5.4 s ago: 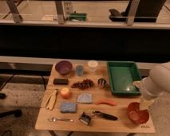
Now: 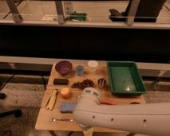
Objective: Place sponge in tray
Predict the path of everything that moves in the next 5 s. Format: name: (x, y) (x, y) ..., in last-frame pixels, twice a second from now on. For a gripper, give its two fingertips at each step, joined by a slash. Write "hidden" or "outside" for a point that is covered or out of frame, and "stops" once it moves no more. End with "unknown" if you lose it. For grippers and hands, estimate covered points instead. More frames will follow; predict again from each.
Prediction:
robot's right gripper: outside/(79, 112) outside/(76, 113) outside/(75, 113) outside/(73, 113) (77, 134)/(72, 112) (75, 130)/(70, 109) (67, 124)/(61, 104) (67, 119)/(62, 101) (67, 118)/(62, 101) (68, 118)/(63, 101) (67, 112)/(65, 102)

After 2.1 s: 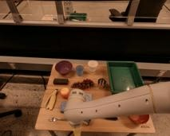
robot's right gripper: (77, 134)/(71, 113) (73, 128)/(67, 107) (66, 123)/(61, 104) (68, 118)/(62, 100) (67, 118)/(61, 101) (68, 118)/(64, 101) (67, 111)/(65, 103) (66, 107)/(66, 105) (65, 112)/(62, 101) (65, 116)/(59, 99) (65, 116)/(59, 99)

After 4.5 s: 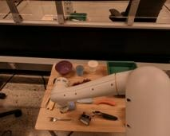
blue sponge: (68, 107) (68, 107) (68, 107) (67, 107) (66, 108) (65, 109) (64, 108) (69, 102) (76, 99) (82, 96) (89, 93)
robot's right gripper: (65, 116)/(59, 99) (65, 116)/(59, 99) (67, 115)/(61, 99) (71, 114)/(66, 98) (67, 111)/(65, 106) (67, 109)/(67, 108) (64, 107)/(64, 106) (73, 100)/(72, 99) (93, 93)/(92, 92) (102, 79)/(102, 77) (113, 76)/(113, 75)

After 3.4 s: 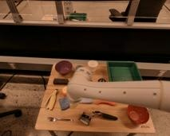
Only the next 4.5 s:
blue sponge: (67, 103) (74, 100) (81, 97) (88, 94) (94, 91) (101, 88) (108, 85) (114, 82) (121, 79) (128, 76)
robot's right gripper: (69, 101)/(69, 100) (89, 96)/(88, 95) (100, 81)/(100, 80) (113, 76)/(113, 75) (113, 74)/(113, 72) (120, 75)/(120, 74) (124, 75)/(124, 74) (126, 76)/(127, 74) (128, 77)/(129, 73) (129, 80)/(131, 72)

